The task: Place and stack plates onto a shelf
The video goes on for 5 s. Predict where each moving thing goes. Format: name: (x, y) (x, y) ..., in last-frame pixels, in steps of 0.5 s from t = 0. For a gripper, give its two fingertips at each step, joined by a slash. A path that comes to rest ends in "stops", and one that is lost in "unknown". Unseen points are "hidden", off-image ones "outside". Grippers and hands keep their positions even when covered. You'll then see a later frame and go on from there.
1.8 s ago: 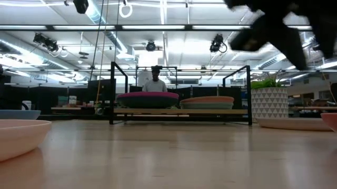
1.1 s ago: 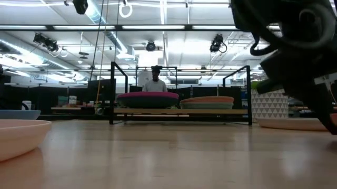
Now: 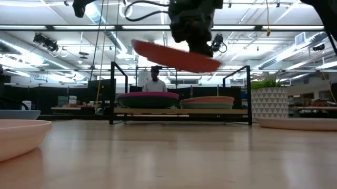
red plate: (176, 56) (158, 62) (148, 71) (147, 82) (146, 91) stops
beige plate: (301, 124) (301, 124) (301, 124) (301, 124) (301, 124) (301, 124) (301, 124) (301, 124) (301, 124) (301, 124) (295, 122)
robot's left gripper: outside outside (110, 2)/outside (110, 1)/outside (110, 1)/outside (110, 0)/outside (110, 0)/outside (110, 0)/outside (110, 2)/outside (109, 6)/outside (109, 6)/outside
robot's right gripper: (192, 64)/(192, 65) (177, 65)/(178, 65) (168, 84)/(168, 85) (169, 83)/(171, 86) (172, 72)/(172, 75) (150, 67)/(149, 69) (149, 95)/(149, 94) (151, 95)/(151, 95) (220, 82)/(218, 84) (281, 82)/(279, 82) (323, 117)/(314, 116)

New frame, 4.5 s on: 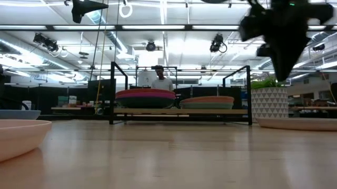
beige plate: (301, 124) (295, 122) (288, 119) (267, 105) (201, 58) (197, 67) (202, 81) (208, 95) (209, 98) stops
robot's left gripper: (109, 6)/outside (109, 6)/outside (109, 7)/outside (109, 6)/outside (109, 6)/outside (109, 7)/outside (109, 8)/outside (109, 7)/outside (109, 7)/outside (108, 12)/outside outside
robot's right gripper: (281, 82)/(279, 82) (323, 117)/(314, 116) (318, 132)/(311, 130) (284, 109)/(283, 109) (206, 52)/(206, 52) (201, 64)/(201, 64) (211, 94)/(211, 94) (211, 88)/(211, 87) (207, 87)/(207, 87) (157, 32)/(158, 36) (125, 17)/(126, 23)

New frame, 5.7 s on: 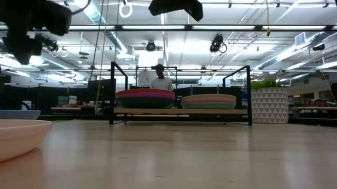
blue plate: (11, 116) (11, 116) (11, 116) (11, 116) (9, 116) (15, 115) (50, 89) (127, 51) (154, 60) (148, 81) (146, 88)
peach plate: (11, 138) (11, 138) (11, 138) (11, 138) (11, 138) (14, 144) (17, 148) stops
robot's left gripper: (23, 64)/(21, 41) (25, 92)/(25, 80) (25, 99)/(22, 90) (28, 107)/(17, 103) (15, 116)/(6, 114) (7, 117)/(7, 117) (51, 88)/(51, 88) (132, 40)/(132, 39) (149, 66)/(149, 66) (138, 77)/(138, 77) (139, 76)/(140, 75)
robot's right gripper: (151, 12)/(152, 14) (160, 20)/(160, 22) (163, 10)/(163, 11) (154, 1)/(155, 2) (155, 3)/(155, 4) (156, 6)/(156, 7) (156, 8)/(157, 9) (168, 8)/(168, 9) outside (188, 1)/(188, 2) (187, 2)/(188, 2)

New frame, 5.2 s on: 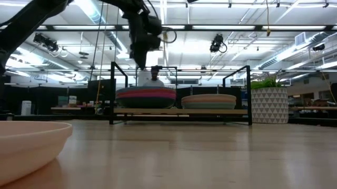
peach plate: (17, 148) (17, 148) (17, 148) (17, 148) (17, 148) (36, 123) (72, 77) (107, 30) (151, 42) (195, 58) (207, 83)
robot's left gripper: (142, 70)/(144, 68) (152, 24)/(149, 16) (121, 20)/(116, 7) (44, 58)/(39, 40) (23, 102)/(10, 93) (15, 128)/outside (4, 147)/outside (91, 75)/(91, 74) (165, 49)/(165, 48) (175, 64)/(176, 64) (186, 86)/(186, 86)
robot's right gripper: (187, 2)/(188, 2) outside (221, 10)/(222, 10) (209, 4)/(209, 5) outside outside outside outside outside outside outside

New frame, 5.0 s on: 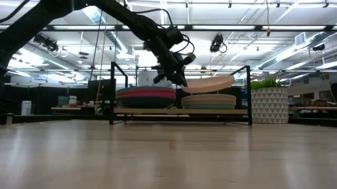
peach plate: (208, 85) (211, 98) stops
robot's left gripper: (186, 87)/(186, 87) (186, 88)/(193, 84) (191, 52)/(196, 49) (184, 10)/(185, 7) (140, 4)/(140, 3) (112, 23)/(112, 23) (98, 37)/(98, 37) (97, 47)/(97, 47) (94, 71)/(94, 71) stops
robot's right gripper: outside outside outside/(240, 6) (243, 0)/(244, 8) (261, 8)/(260, 13) (271, 16)/(270, 22) (271, 30)/(271, 35) (261, 47)/(261, 52) (263, 52)/(261, 52) stops

